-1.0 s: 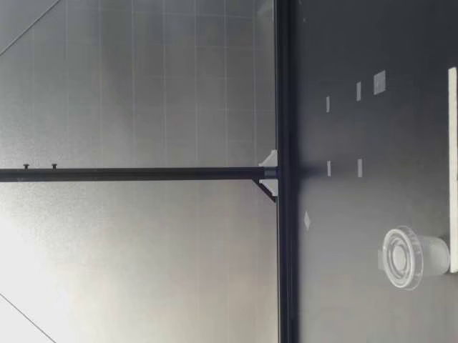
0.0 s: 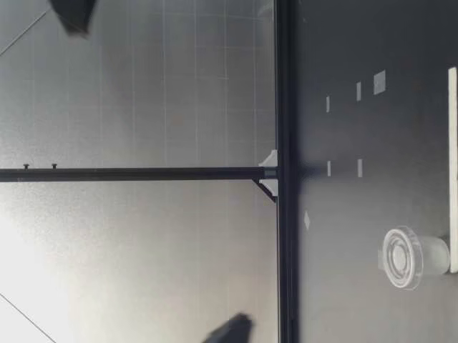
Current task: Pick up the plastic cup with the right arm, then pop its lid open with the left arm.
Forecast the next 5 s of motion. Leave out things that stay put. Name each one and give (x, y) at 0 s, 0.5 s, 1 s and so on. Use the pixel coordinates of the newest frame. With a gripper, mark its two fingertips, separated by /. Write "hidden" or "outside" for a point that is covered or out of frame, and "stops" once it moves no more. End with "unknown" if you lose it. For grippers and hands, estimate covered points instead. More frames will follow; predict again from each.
translucent plastic cup: (421, 257) (421, 257) (421, 257) (421, 257) (421, 257) (421, 257) (421, 257) (419, 257) (418, 260) (419, 266) (388, 257)
clear round plastic lid: (403, 258) (403, 258) (403, 258) (403, 258) (403, 258) (403, 258) (403, 258) (401, 258) (405, 268) (413, 281) (380, 271)
left gripper: (247, 317)/(242, 314) (359, 294)/(351, 288) (385, 286)/(376, 279) (393, 285)/(385, 279) (397, 290)/(390, 284) (395, 291)/(387, 284) (393, 290)/(385, 283) (396, 289)/(388, 282) (408, 290)/(400, 284) (421, 292)/(411, 285) (393, 292)/(376, 289)
right gripper: (76, 34)/(82, 34) (213, 119)/(218, 117) (331, 182)/(329, 177) (381, 200)/(376, 195) (424, 209)/(417, 204) (434, 226)/(425, 220) (443, 240)/(430, 232) (445, 249)/(433, 241) (445, 253)/(434, 246) (445, 259)/(434, 251) (412, 261)/(402, 250)

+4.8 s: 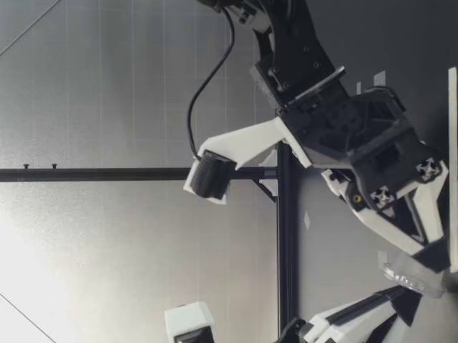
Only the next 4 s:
translucent plastic cup: (419, 267) (341, 243) (263, 219) (204, 199) (217, 195) (216, 188) (176, 175) (156, 169) (161, 170)
clear round plastic lid: (413, 281) (331, 256) (249, 231) (186, 210) (194, 200) (291, 155) (354, 129) stops
left gripper: (421, 291)/(411, 284) (350, 295)/(324, 295) (280, 299)/(237, 305) (221, 293)/(161, 305) (208, 248)/(126, 261) (171, 243)/(92, 262) (171, 259)/(139, 268) (186, 264)/(179, 263) (186, 264)/(179, 263)
right gripper: (443, 270)/(432, 259) (365, 246)/(358, 236) (287, 222)/(284, 213) (227, 203)/(229, 195) (240, 206)/(244, 197) (242, 201)/(249, 192) (205, 188)/(215, 187) (185, 182)/(197, 187) (189, 183)/(201, 187)

